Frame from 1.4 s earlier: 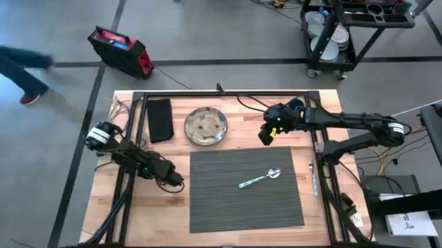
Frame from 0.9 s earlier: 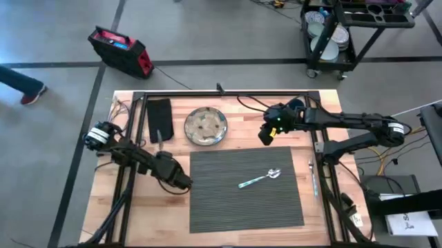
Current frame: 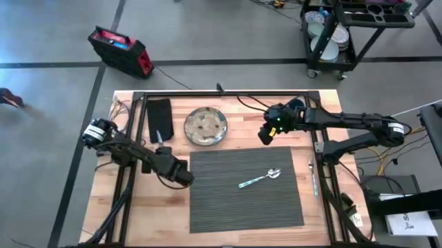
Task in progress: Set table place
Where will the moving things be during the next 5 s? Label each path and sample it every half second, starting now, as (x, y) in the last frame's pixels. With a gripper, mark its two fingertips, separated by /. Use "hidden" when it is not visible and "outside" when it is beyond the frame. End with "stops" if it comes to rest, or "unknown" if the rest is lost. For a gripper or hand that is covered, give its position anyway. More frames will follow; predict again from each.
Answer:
knife with blue patterned handle: (162, 150) (169, 151) (176, 152) (182, 153) (182, 152) (182, 152) (183, 152) (185, 152) stops
left gripper: (165, 155)/(162, 156) (171, 156)/(168, 157) (178, 156)/(174, 157) (184, 157)/(180, 158) (184, 157)/(180, 158) (184, 156)/(180, 156) (185, 155)/(181, 156) (186, 155)/(183, 156) stops

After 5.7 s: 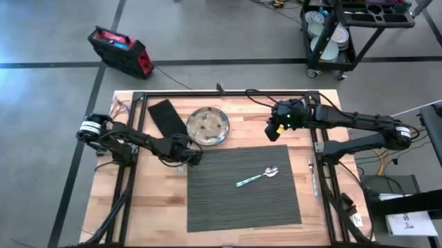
knife with blue patterned handle: (186, 152) (190, 156) (190, 156) (195, 158) (199, 160) (208, 166) (218, 173) (227, 180) (213, 161) (213, 161) (220, 161)
spoon with blue patterned handle: (258, 177) (258, 177) (258, 177) (259, 178) (261, 179) (263, 180) (265, 182) (267, 184) (251, 176) (252, 176) (259, 176)
gray striped placemat: (241, 188) (241, 188) (241, 188) (248, 192) (255, 196) (257, 197) (258, 198) (259, 199) (243, 189) (244, 189) (251, 189)
left gripper: (187, 155)/(183, 156) (192, 156)/(188, 157) (193, 156)/(188, 158) (196, 159)/(191, 161) (199, 161)/(194, 163) (205, 166)/(200, 169) (211, 172)/(206, 176) (217, 178)/(212, 183) (207, 168)/(202, 173) (201, 174)/(198, 178) (206, 175)/(204, 179)
right gripper: (266, 121)/(267, 124) (266, 121)/(267, 124) (266, 121)/(267, 124) (266, 121)/(267, 124) (266, 121)/(267, 124) (265, 129)/(267, 133) (264, 138)/(267, 145) (263, 147)/(267, 156) (251, 156)/(255, 167) (249, 157)/(251, 169) (250, 164)/(253, 176)

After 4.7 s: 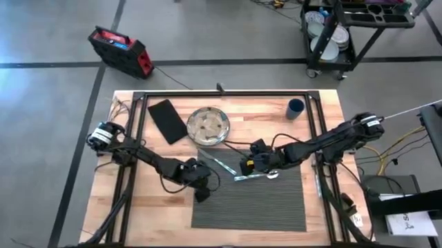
spoon with blue patterned handle: (257, 176) (260, 176) hidden hidden hidden hidden hidden hidden (271, 189) (269, 180) (268, 179)
right gripper: (251, 162)/(253, 174) (250, 165)/(253, 177) (251, 168)/(253, 177) (251, 171)/(253, 178) (252, 174)/(253, 178) (257, 178)/(258, 182) (261, 183)/(263, 187) (265, 186)/(267, 190) (269, 188)/(271, 192) (267, 180)/(269, 183) (266, 178)/(268, 182)

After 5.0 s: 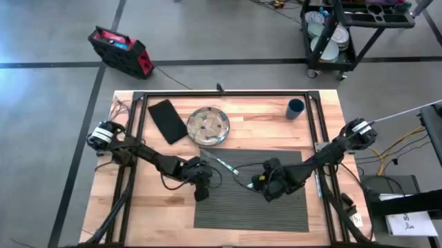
spoon with blue patterned handle: (268, 179) (272, 186) (277, 192) (280, 196) (282, 197) (283, 195) (284, 194) (285, 193) (283, 187) (292, 169) (298, 165)
right gripper: (266, 178)/(268, 182) (270, 186)/(273, 189) (274, 193)/(277, 196) (277, 196)/(280, 198) (279, 197)/(283, 199) (281, 195)/(284, 196) (282, 194)/(286, 194) (283, 193)/(287, 193) (281, 187)/(285, 187) (290, 170)/(295, 169) (296, 165)/(300, 163)

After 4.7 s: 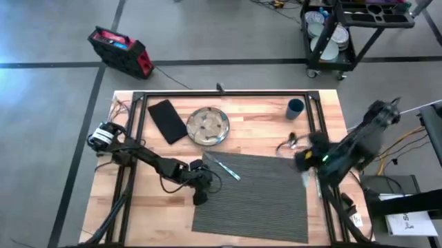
spoon with blue patterned handle: (299, 160) (297, 168) (295, 175) (293, 180) (292, 184) (290, 187) stops
right gripper: (298, 161)/(302, 160) (295, 167)/(299, 166) (293, 172)/(297, 172) (291, 177)/(295, 176) (289, 181)/(293, 180) (287, 185)/(291, 184) (285, 185)/(293, 184) (282, 155)/(291, 153) (261, 141)/(269, 138) (235, 160)/(241, 155) (224, 170)/(231, 162)

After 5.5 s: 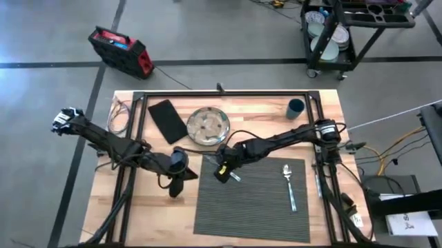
knife with blue patterned handle: (222, 167) (223, 167) (223, 167) (224, 167) (225, 165) (226, 164) (226, 163) (232, 159) (248, 167) (267, 179) (270, 186)
right gripper: (222, 171)/(229, 163) (223, 170)/(229, 164) (224, 169)/(227, 166) (224, 169)/(227, 166) (225, 168)/(228, 165) (226, 167)/(229, 163) (227, 166)/(230, 162) (233, 163)/(236, 160) (249, 172)/(252, 170) (266, 184)/(270, 183) (268, 191)/(272, 190)

